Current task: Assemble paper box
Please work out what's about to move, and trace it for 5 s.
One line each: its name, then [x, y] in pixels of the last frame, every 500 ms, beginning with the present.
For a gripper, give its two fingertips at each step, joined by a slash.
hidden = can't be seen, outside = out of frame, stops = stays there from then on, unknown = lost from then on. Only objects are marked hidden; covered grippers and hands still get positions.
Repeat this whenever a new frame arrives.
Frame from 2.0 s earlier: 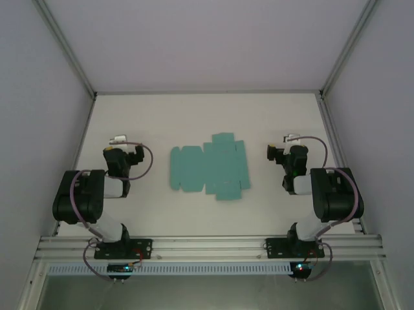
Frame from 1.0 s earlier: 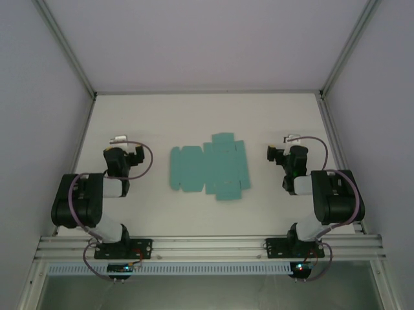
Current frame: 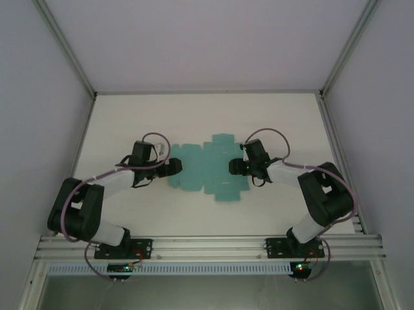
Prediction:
teal paper box: [211, 167] [211, 166] [212, 152] [213, 140] [213, 154] [214, 173] [209, 172] stops
robot's left gripper: [165, 169]/[182, 165] [183, 161]/[186, 161] [183, 140]/[183, 140] [181, 137]/[181, 137] [160, 150]/[175, 146] [166, 151]/[183, 147] [193, 131]/[204, 128] [201, 145]/[208, 142] [208, 142]/[210, 140] [165, 151]/[183, 146] [160, 164]/[179, 160]
robot's right gripper: [231, 165]/[242, 165] [229, 163]/[240, 162] [243, 143]/[261, 142] [250, 142]/[251, 142] [243, 155]/[243, 155] [232, 149]/[232, 149] [222, 144]/[222, 144] [222, 147]/[222, 146] [223, 147]/[223, 147] [227, 144]/[228, 144] [227, 147]/[228, 147]

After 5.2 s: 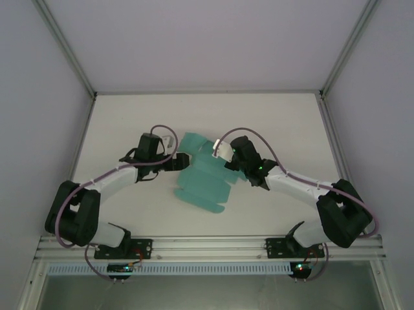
teal paper box: [210, 171] [207, 171] [208, 170] [210, 169] [213, 163] [216, 153] [216, 155] [216, 156] [218, 157] [218, 160] [217, 161]
robot's left gripper: [173, 160]/[189, 159] [188, 160]/[194, 160] [191, 158]/[192, 158] [192, 158]/[192, 158] [166, 157]/[184, 157] [145, 137]/[163, 130] [171, 135]/[184, 132] [182, 144]/[191, 144] [193, 141]/[201, 143] [189, 153]/[197, 155] [195, 148]/[203, 152]
robot's right gripper: [227, 147]/[227, 147] [223, 147]/[223, 147] [227, 147]/[227, 146] [234, 148]/[234, 148] [234, 134]/[234, 134] [225, 130]/[225, 130] [225, 131]/[225, 131] [224, 132]/[224, 132] [225, 135]/[225, 135] [225, 137]/[225, 137] [223, 139]/[223, 139]

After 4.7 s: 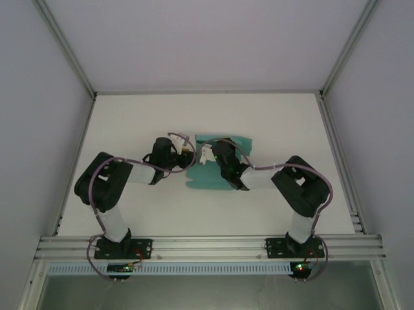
teal paper box: [217, 161] [216, 161] [215, 167] [215, 172] [215, 175] [210, 175] [209, 173] [203, 167] [198, 164] [197, 166] [200, 179]
robot's left gripper: [191, 149]/[198, 152] [197, 146]/[202, 148] [200, 144]/[200, 144] [204, 151]/[204, 151] [204, 153]/[204, 154] [204, 151]/[207, 152] [206, 147]/[206, 148] [193, 145]/[194, 145] [189, 148]/[190, 148] [190, 144]/[191, 144] [185, 159]/[192, 160]
robot's right gripper: [224, 138]/[224, 138] [223, 140]/[223, 140] [224, 155]/[228, 140] [221, 137]/[237, 124] [213, 145]/[223, 139] [212, 147]/[221, 140] [212, 144]/[224, 135] [231, 161]/[246, 150] [226, 160]/[226, 160] [228, 155]/[228, 155] [229, 169]/[229, 169]

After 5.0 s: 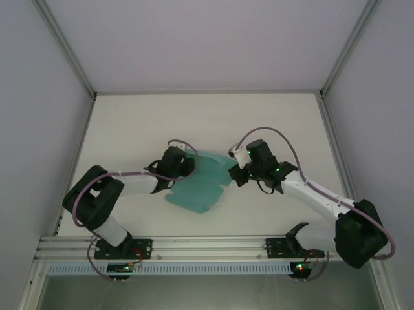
robot's right gripper: [229, 169]/[229, 169] [229, 168]/[229, 168] [230, 167]/[231, 167] [233, 159]/[253, 150] [225, 156]/[245, 148] [222, 154]/[244, 147] [242, 175]/[265, 170] [235, 175]/[256, 171] [220, 167]/[240, 161] [224, 167]/[246, 160] [257, 160]/[273, 158]

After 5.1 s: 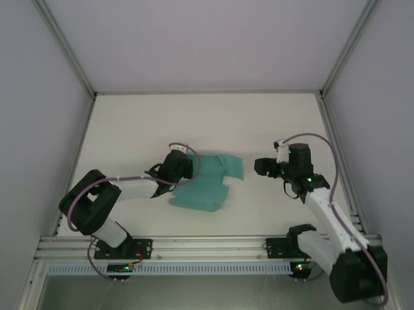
teal paper box: [204, 180] [205, 182] [206, 182] [210, 181] [213, 180] [218, 180] [222, 181] [228, 180] [228, 179] [222, 178] [220, 178]
robot's left gripper: [190, 160]/[191, 161] [191, 160]/[192, 160] [195, 160]/[196, 160] [197, 160]/[198, 160] [199, 160]/[200, 160] [201, 161]/[202, 161] [205, 162]/[206, 162] [209, 163]/[210, 163] [208, 162]/[209, 162] [202, 160]/[203, 160] [202, 159]/[203, 159]
robot's right gripper: [256, 161]/[270, 160] [230, 177]/[238, 173] [221, 173]/[228, 168] [221, 167]/[231, 164] [226, 164]/[232, 163] [235, 163]/[243, 164] [240, 167]/[241, 167] [246, 166]/[247, 166] [243, 161]/[245, 162] [233, 162]/[251, 161] [237, 167]/[251, 164]

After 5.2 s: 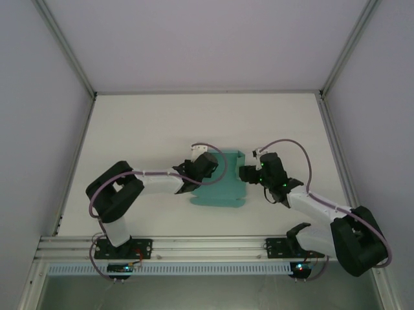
teal paper box: [220, 178] [220, 178] [222, 174] [225, 167] [226, 168] [226, 169] [225, 168] [224, 168] [218, 173] [206, 180] [195, 188]
robot's left gripper: [202, 159]/[203, 159] [203, 159]/[204, 159] [202, 158]/[203, 158] [202, 157]/[203, 157] [203, 158]/[204, 158] [203, 157]/[204, 157] [202, 155]/[203, 155] [201, 155]/[202, 155] [199, 154]/[200, 154] [196, 153]/[197, 154] [194, 166]/[194, 167]
robot's right gripper: [241, 167]/[254, 165] [242, 165]/[250, 163] [232, 160]/[237, 159] [236, 151]/[237, 151] [236, 152]/[240, 152] [236, 151]/[237, 151] [240, 154]/[241, 154] [240, 153]/[241, 153] [228, 157]/[245, 155] [231, 152]/[253, 145] [265, 166]/[288, 168]

